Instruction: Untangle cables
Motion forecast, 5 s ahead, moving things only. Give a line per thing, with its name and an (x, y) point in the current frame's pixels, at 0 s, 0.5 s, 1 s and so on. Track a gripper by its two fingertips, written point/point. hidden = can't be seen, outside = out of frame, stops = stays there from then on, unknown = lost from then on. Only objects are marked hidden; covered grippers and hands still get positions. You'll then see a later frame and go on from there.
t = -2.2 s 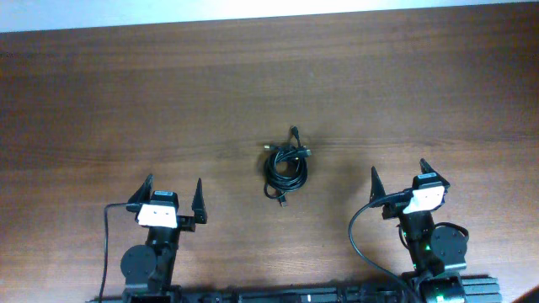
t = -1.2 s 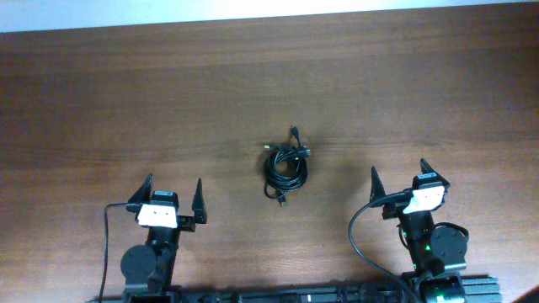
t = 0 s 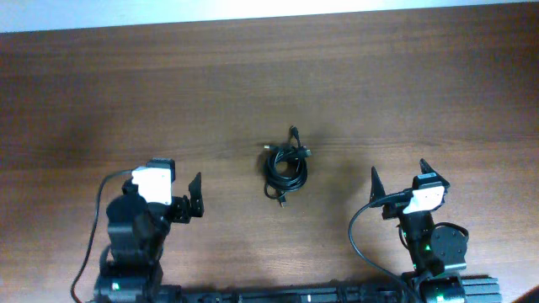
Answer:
thin black cable: (286, 171) (286, 171) (286, 171) (286, 171) (286, 171) (283, 170) (279, 167) (277, 167) (295, 172) (319, 176) (322, 173)
black cable with silver plugs: (286, 168) (286, 168) (286, 168) (286, 168) (286, 168) (284, 167) (279, 165) (279, 165) (296, 171) (318, 175) (321, 171)
thick black cable: (286, 167) (286, 167) (286, 167) (286, 167) (286, 167) (283, 165) (279, 164) (278, 163) (295, 169) (317, 174) (319, 170)
robot's left gripper: (155, 172)/(199, 176) (164, 164)/(206, 166) (221, 146)/(257, 157) (256, 170)/(285, 174) (262, 176)/(291, 173) (268, 174)/(269, 174) (261, 159)/(276, 157) (255, 176)/(268, 171) (290, 161)/(291, 162) (317, 172)/(317, 172) (312, 156)/(313, 156)
robot's right gripper: (374, 168)/(419, 161) (374, 168)/(419, 161) (374, 168)/(419, 161) (374, 168)/(419, 161) (374, 168)/(419, 161) (374, 168)/(419, 161) (375, 168)/(418, 161) (370, 173)/(411, 168) (364, 180)/(403, 174) (337, 165)/(346, 162) (342, 171)/(342, 171)

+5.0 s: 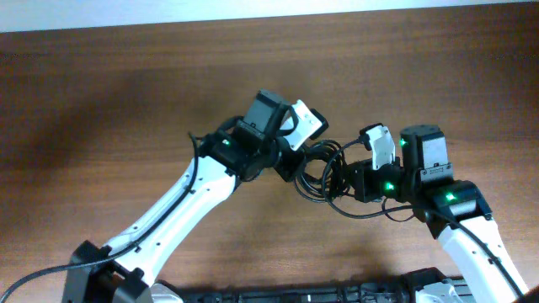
thin black cable: (322, 173) (302, 150) (306, 151) (309, 154) (316, 155) (310, 151) (312, 175) (315, 171) (315, 178) (319, 185) (296, 167)
black cable with silver plugs: (321, 171) (297, 144) (302, 146) (306, 148) (313, 149) (306, 144) (314, 167) (317, 167) (317, 173) (324, 183) (299, 162)
thick black cable: (319, 170) (296, 145) (300, 147) (304, 150) (310, 150) (304, 147) (308, 167) (312, 167) (311, 172) (316, 182) (292, 165)
robot's left gripper: (312, 156)/(313, 156) (275, 131)/(276, 131) (296, 141)/(297, 141) (292, 137)/(293, 138) (301, 140)/(301, 140) (282, 136)/(282, 136) (303, 146)/(303, 146) (303, 142)/(303, 143) (318, 152)/(319, 153) (299, 152)/(299, 152) (288, 140)/(288, 140)
robot's right gripper: (342, 171)/(342, 171) (344, 150)/(368, 149) (344, 164)/(345, 164) (339, 159)/(358, 151) (331, 160)/(346, 154) (380, 164)/(389, 164) (318, 160)/(330, 150) (327, 161)/(327, 161) (325, 160)/(326, 160) (327, 139)/(342, 135) (327, 162)/(327, 162)

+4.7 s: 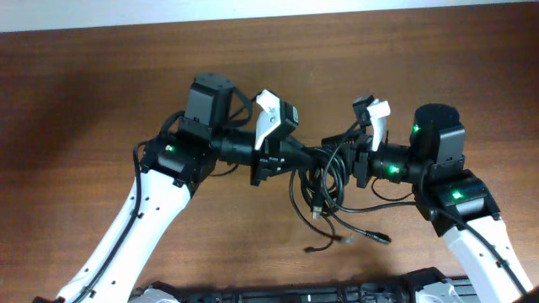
thin black cable: (322, 187) (280, 153) (316, 172) (290, 173) (264, 173) (283, 160) (302, 147) (286, 162) (347, 168) (299, 180) (299, 178)
black cable with silver plugs: (327, 187) (280, 146) (313, 167) (294, 161) (274, 154) (295, 148) (317, 142) (310, 158) (354, 168) (315, 168) (315, 166)
thick black cable: (318, 187) (275, 150) (307, 175) (290, 164) (273, 151) (294, 145) (316, 139) (307, 150) (350, 166) (306, 168) (304, 167)
robot's left gripper: (315, 160)/(315, 161) (264, 125)/(264, 126) (303, 148)/(303, 149) (266, 135)/(267, 135) (266, 130)/(267, 131) (264, 147)/(270, 150) (262, 124)/(283, 140) (287, 138)/(288, 139) (207, 110)/(227, 119) (265, 123)/(288, 143) (292, 160)/(299, 166)
robot's right gripper: (311, 155)/(321, 144) (339, 159)/(346, 158) (315, 154)/(316, 153) (334, 142)/(349, 142) (310, 163)/(321, 156) (348, 161)/(348, 161) (338, 130)/(338, 130) (351, 135)/(351, 135) (441, 152)/(441, 152) (346, 114)/(346, 114) (346, 112)/(347, 112)

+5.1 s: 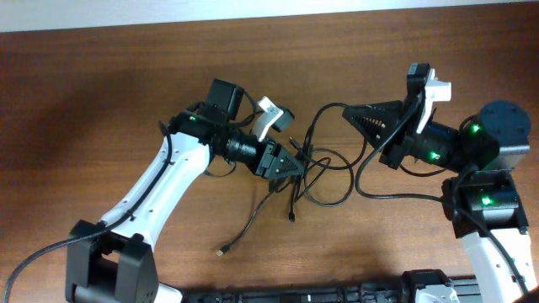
thin black cable: (300, 178) (296, 173) (243, 141) (285, 151) (291, 135) (281, 132) (293, 139) (244, 136) (229, 147) (272, 163) (275, 160)
black cable with silver plugs: (316, 166) (313, 166) (266, 173) (281, 182) (287, 163) (282, 160) (288, 164) (283, 150) (284, 139) (310, 151) (309, 149)
thick black cable: (305, 167) (299, 167) (249, 137) (288, 144) (293, 125) (287, 121) (298, 130) (232, 137) (229, 144) (278, 146) (281, 142)
robot's left gripper: (293, 161)/(303, 170) (284, 166)/(284, 166) (224, 125)/(224, 125) (281, 141)/(281, 141) (286, 118)/(286, 118) (272, 116)/(273, 116) (286, 128)/(286, 128) (212, 127)/(212, 127) (247, 136)/(249, 138) (249, 130)/(262, 139) (261, 110)/(273, 118)
robot's right gripper: (347, 111)/(347, 111) (362, 112)/(362, 111) (448, 129)/(460, 139) (303, 166)/(313, 155) (295, 124)/(303, 131) (296, 119)/(293, 112) (296, 111)/(297, 113) (435, 119)/(435, 119) (400, 109)/(412, 110) (317, 147)/(337, 148) (324, 148)/(346, 149)

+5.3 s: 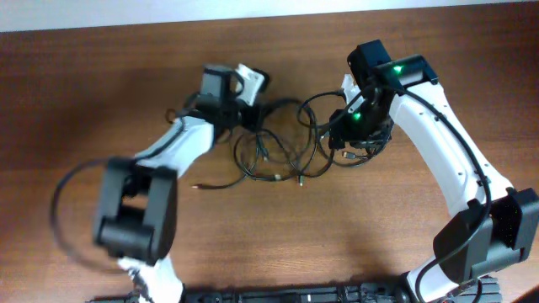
thin black cable: (276, 157) (305, 151) (375, 130) (428, 141) (481, 152) (506, 157) stops
black cable with silver plugs: (308, 147) (313, 146) (347, 135) (333, 144) (320, 154) (307, 163) (428, 119) (490, 94) (464, 98) (453, 99) (453, 99)
thick black cable: (282, 139) (291, 140) (257, 125) (247, 130) (238, 136) (233, 139) (222, 140) (224, 140) (248, 138) (252, 136) (372, 120)
robot's left gripper: (273, 110)/(273, 110) (278, 108)/(278, 108) (175, 120)/(175, 120) (94, 134)/(94, 134) (207, 131)/(207, 131) (206, 132)/(206, 132) (204, 136)/(204, 136) (164, 132)/(164, 132) (276, 116)/(283, 125) (152, 140)/(174, 133) (154, 143)/(175, 136)
robot's right gripper: (331, 147)/(353, 146) (345, 143)/(345, 143) (528, 113)/(528, 113) outside (499, 77)/(526, 101) (309, 170)/(330, 159) (352, 95)/(352, 95) outside (450, 74)/(475, 84) (300, 162)/(319, 157) (420, 45)/(420, 45)

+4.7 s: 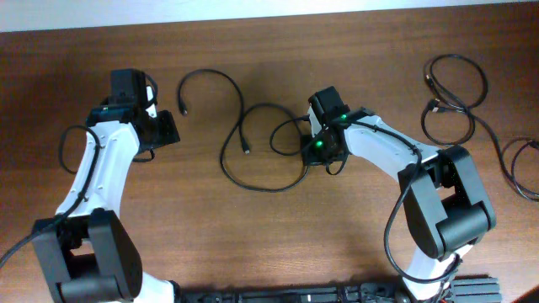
thick black cable: (248, 135) (455, 109) (458, 129) (463, 138) stops
robot's left gripper: (152, 141)/(174, 134) (154, 143)/(175, 136) (174, 99)/(202, 96) (156, 177)/(197, 172) (135, 184)/(185, 184) (136, 184)/(186, 185) (136, 184)/(186, 185) (144, 186)/(193, 190) (163, 175)/(208, 181) stops
robot's right gripper: (307, 159)/(307, 159) outside (478, 47)/(508, 57) (396, 154)/(431, 154) (407, 177)/(459, 172) (377, 168)/(425, 149) (377, 168)/(421, 160) stops

